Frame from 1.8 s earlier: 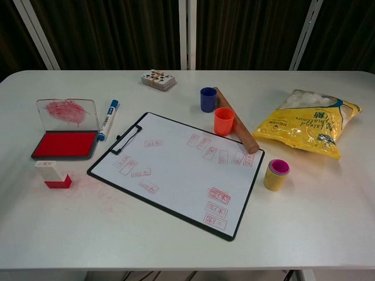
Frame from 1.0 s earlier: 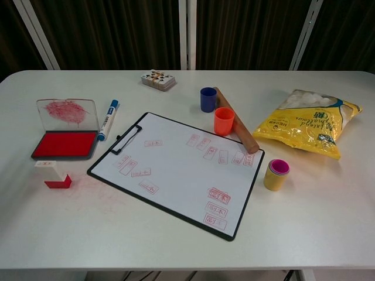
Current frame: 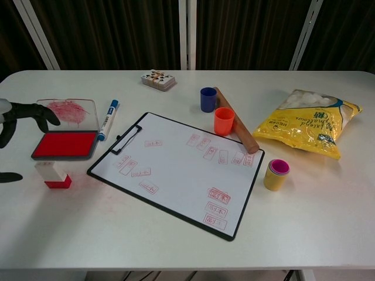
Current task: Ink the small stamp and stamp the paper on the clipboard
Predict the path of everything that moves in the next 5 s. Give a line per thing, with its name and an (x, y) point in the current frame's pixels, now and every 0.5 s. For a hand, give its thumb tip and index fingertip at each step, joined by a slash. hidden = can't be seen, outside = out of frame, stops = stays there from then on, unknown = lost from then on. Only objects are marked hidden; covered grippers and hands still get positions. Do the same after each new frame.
small white and red stamp: (54, 175) (54, 175) (54, 175) (54, 175) (54, 175) (53, 175) (51, 170) (47, 148) (56, 138) (62, 134) (63, 135)
left robot hand: (21, 177)/(59, 124) (44, 181)/(73, 145) (47, 177)/(65, 156) (48, 176)/(61, 161) (50, 176)/(59, 164) (50, 175)/(58, 164) (50, 171)/(56, 160) (46, 147)/(51, 136) (55, 137)/(59, 127) (62, 132)/(65, 123) (64, 135)/(68, 125)

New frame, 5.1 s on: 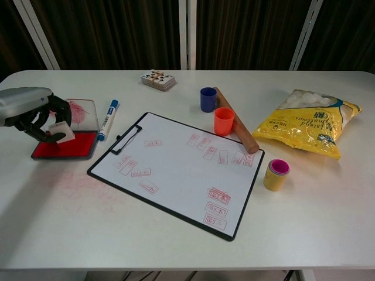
small white and red stamp: (63, 135) (60, 122) (108, 115) (152, 128) (152, 140) (153, 142) (154, 143) (127, 118) (74, 150) (61, 168) (56, 170)
left robot hand: (64, 135)/(67, 125) (59, 119)/(63, 109) (108, 113)/(112, 102) (154, 126)/(157, 116) (154, 139)/(158, 129) (155, 142)/(159, 132) (156, 145)/(161, 134) (129, 119)/(133, 108) (76, 151)/(80, 140) (63, 169)/(68, 158) (58, 172)/(63, 160)

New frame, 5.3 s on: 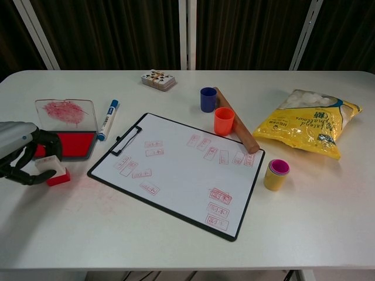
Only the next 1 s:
left robot hand: (55, 172)/(59, 160) (53, 173)/(59, 162) (49, 176)/(62, 150)

